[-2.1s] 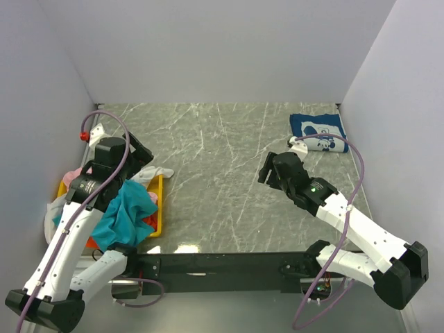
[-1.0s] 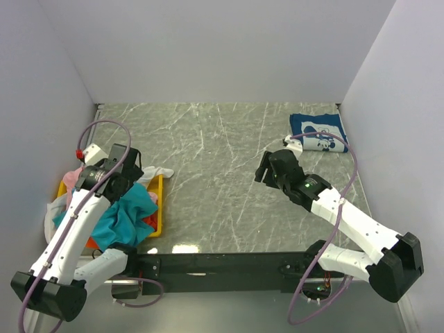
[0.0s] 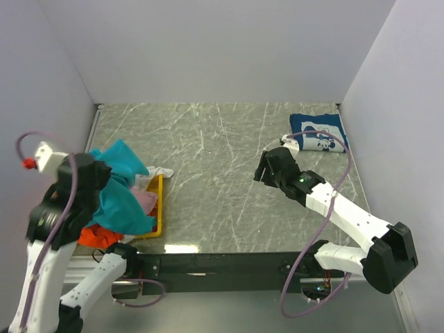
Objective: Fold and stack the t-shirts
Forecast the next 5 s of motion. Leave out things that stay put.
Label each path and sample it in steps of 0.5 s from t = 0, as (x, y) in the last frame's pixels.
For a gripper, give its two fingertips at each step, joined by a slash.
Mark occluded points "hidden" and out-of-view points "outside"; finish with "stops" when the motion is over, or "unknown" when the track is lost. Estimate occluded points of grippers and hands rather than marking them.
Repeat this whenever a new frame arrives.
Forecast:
teal t-shirt: (117, 191) (143, 156) (192, 127) (203, 161) (200, 176) (200, 176) (201, 174) (208, 166) (232, 162) (238, 166) (240, 168)
robot's left gripper: (103, 162)/(103, 162) (130, 100)/(130, 100) (189, 79)/(189, 79) (195, 120)/(213, 114) (183, 163)/(202, 157) (179, 183)/(198, 178) (186, 186)/(193, 184) (192, 146)/(192, 146) (181, 142)/(194, 140) (176, 164)/(188, 160) (183, 160)/(193, 157)
robot's right gripper: (257, 172)/(272, 177) (260, 167)/(275, 172) (267, 162)/(282, 168) (270, 163)/(285, 170) (244, 173)/(257, 175) (221, 152)/(232, 155) (220, 149)/(223, 149) (260, 125)/(260, 125) (293, 154)/(293, 154) (295, 190)/(295, 190) (292, 191)/(292, 191)

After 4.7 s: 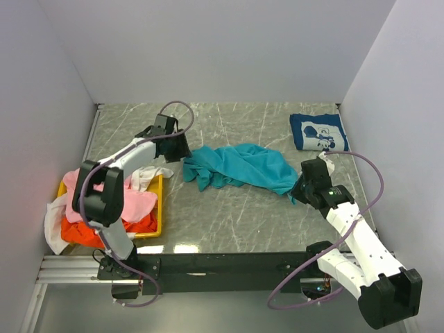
teal t-shirt: (240, 168) (240, 168) (240, 168) (235, 157) (229, 123) (230, 121) (228, 150) (226, 157) stops
robot's left gripper: (181, 160)/(191, 156) (184, 158)/(193, 156) (188, 156)/(191, 155) (191, 138)/(191, 138) (176, 64)/(176, 64) (153, 69)/(153, 69) (166, 167)/(166, 167) (166, 171)/(166, 171) stops
robot's right gripper: (293, 192)/(293, 192) (292, 191)/(292, 191) (290, 192)/(290, 192) (294, 184)/(294, 184) (310, 112)/(310, 112) (310, 96)/(310, 96) (284, 193)/(294, 198) (282, 202)/(289, 206) (287, 197)/(292, 200) (286, 198)/(290, 201) (287, 201)/(288, 202)

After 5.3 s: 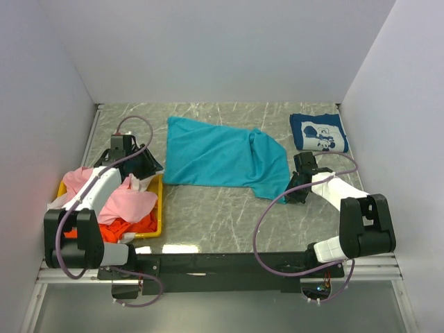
teal t-shirt: (225, 157) (225, 158) (234, 164) (238, 166) (238, 166) (238, 164) (237, 149) (246, 117) (253, 127) (260, 136) (275, 109)
robot's left gripper: (155, 172)/(162, 168) (154, 171)/(161, 167) (173, 183)/(181, 180) (176, 195)/(180, 193) (174, 199)/(179, 198) (177, 200)/(178, 200) (179, 141)/(179, 141) (157, 69)/(157, 69) (147, 41)/(147, 41) (181, 78)/(181, 78) (148, 72)/(148, 72)
robot's right gripper: (286, 201)/(286, 201) (287, 202)/(287, 202) (307, 204)/(307, 204) (314, 206)/(314, 206) (313, 206)/(313, 206) (312, 205)/(312, 205) (324, 162)/(324, 162) (361, 89)/(361, 89) (386, 53)/(386, 53) (346, 78)/(346, 78) (397, 59)/(397, 59)

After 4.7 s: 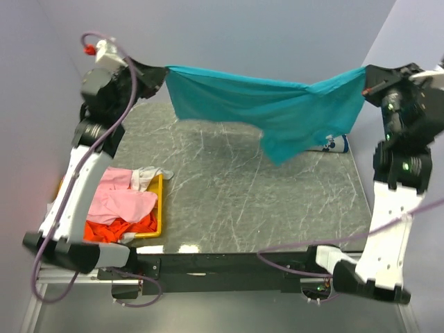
teal t-shirt: (271, 106) (279, 111) (258, 147) (243, 175) (241, 174) stops
robot's left gripper: (168, 69)/(168, 69) (129, 75)/(129, 75) (161, 91)/(161, 91) (177, 134)/(189, 122) (180, 141)/(196, 129) (160, 131)/(177, 117) (163, 131)/(180, 121) (163, 131)/(180, 120) (159, 131)/(176, 120) (150, 129)/(166, 117) (140, 125)/(154, 112)
robot's right gripper: (370, 65)/(370, 65) (427, 50)/(427, 50) (371, 47)/(371, 47) (300, 119)/(313, 128) (298, 137)/(311, 146) (296, 157)/(308, 166) (280, 155)/(293, 161) (258, 150)/(270, 154) (264, 149)/(275, 153) stops

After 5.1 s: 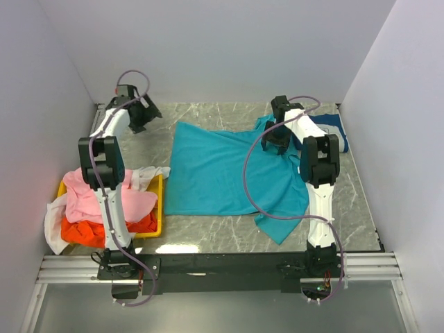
teal t-shirt: (237, 173) (238, 173) (238, 173) (238, 172) (241, 169) (246, 169) (252, 169) stops
robot's left gripper: (146, 129)/(162, 117) (186, 151)/(204, 141) (188, 158)/(205, 149) (186, 150)/(204, 142) (191, 139)/(208, 132) (201, 132)/(217, 128) (209, 134)/(226, 130) (188, 147)/(207, 141) (170, 173)/(186, 167) (167, 180)/(179, 176) (168, 185)/(180, 181)
robot's right gripper: (264, 151)/(277, 154) (275, 148)/(290, 153) (291, 164)/(305, 169) (298, 168)/(306, 172) (306, 170)/(306, 170) (315, 171)/(315, 171) (323, 176)/(323, 176) (316, 170)/(327, 177) (309, 172)/(319, 179) stops

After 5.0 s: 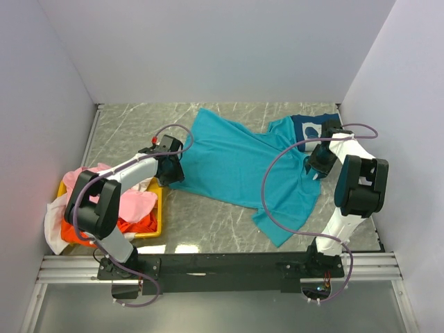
robot's left gripper: (168, 185)/(180, 181) (169, 185)/(181, 181) (169, 185)/(181, 181) (169, 186)/(181, 183) (173, 193)/(181, 190) (178, 190)/(178, 189) (175, 173)/(175, 173) (166, 172)/(166, 172) (169, 173)/(169, 173) stops
robot's right gripper: (308, 174)/(316, 178) (309, 177)/(317, 181) (316, 178)/(316, 179) (320, 178)/(320, 178) (320, 178)/(320, 178) (320, 178)/(320, 178) (319, 178)/(319, 178) (301, 173)/(312, 178) (275, 209)/(288, 212) (266, 237)/(277, 240) (265, 237)/(272, 239)

